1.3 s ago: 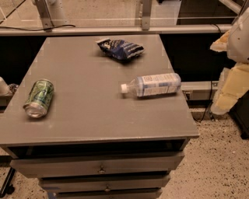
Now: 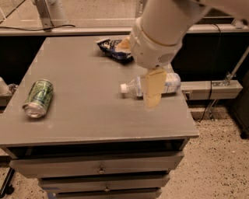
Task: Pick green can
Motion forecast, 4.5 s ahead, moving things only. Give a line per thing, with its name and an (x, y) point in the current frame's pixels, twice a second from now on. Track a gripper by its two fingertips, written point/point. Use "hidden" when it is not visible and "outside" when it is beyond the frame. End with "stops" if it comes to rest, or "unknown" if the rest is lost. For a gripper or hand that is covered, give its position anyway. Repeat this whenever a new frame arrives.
green can: (39, 98) (39, 98) (39, 98) (39, 98) (39, 98) (39, 98) (39, 98) (35, 98) (34, 91) (35, 80)
robot gripper: (116, 49)/(151, 107) (87, 50)/(131, 108) (85, 49)/(130, 107) (59, 45)/(110, 96) (29, 52)/(86, 90) (11, 63)/(68, 92) (2, 71)/(58, 96) (17, 85)/(51, 100) (25, 82)/(50, 95) (29, 72)/(51, 85)

